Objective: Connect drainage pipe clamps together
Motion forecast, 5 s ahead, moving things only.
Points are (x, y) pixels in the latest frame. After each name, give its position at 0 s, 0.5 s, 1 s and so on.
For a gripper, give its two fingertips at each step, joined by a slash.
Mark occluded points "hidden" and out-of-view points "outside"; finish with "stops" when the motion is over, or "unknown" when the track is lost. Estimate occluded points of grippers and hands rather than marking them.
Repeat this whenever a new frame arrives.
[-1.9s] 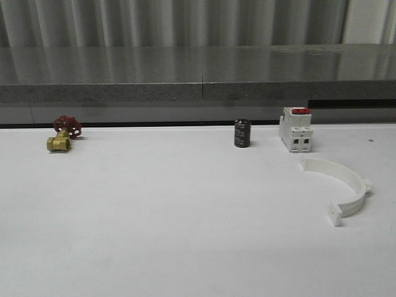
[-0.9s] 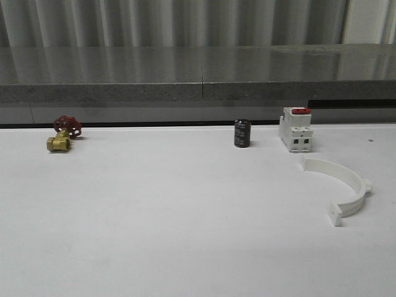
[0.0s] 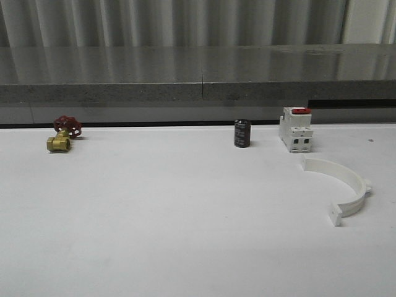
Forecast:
white half-ring pipe clamp: hidden hidden hidden hidden hidden hidden (67, 97) (120, 168) (134, 181) (138, 183) (139, 186)
robot's left gripper: outside outside outside outside outside outside (31, 104)/(43, 103) (99, 181)/(110, 180) (113, 183)/(123, 182) (113, 188)/(123, 187) (96, 187)/(141, 183)

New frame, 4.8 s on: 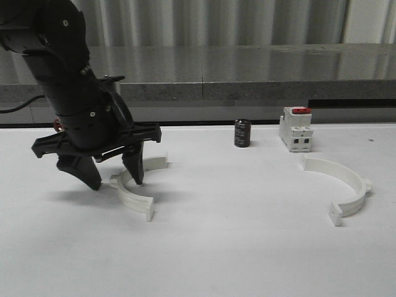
robot's left gripper: (104, 189)/(134, 187) (92, 126)/(139, 122) outside outside outside outside outside stops
robot's right gripper: outside outside outside outside outside outside outside outside (357, 163)/outside (347, 184)/outside (354, 192)/(374, 195)

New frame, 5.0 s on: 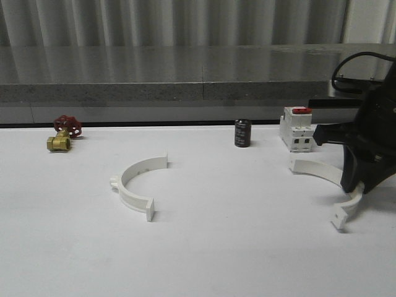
white half-ring pipe clamp: (330, 191) (316, 167) (236, 157) (200, 181) (189, 186) (181, 186) stops
robot's right gripper: (354, 192)/(374, 195) (341, 176)/(356, 179) (253, 154)/(268, 156) (212, 177)/(226, 178) (204, 185)/(218, 186) (195, 185)/(209, 187) (185, 182)/(214, 186) (178, 157)/(212, 159) (234, 58)/(270, 55) outside outside

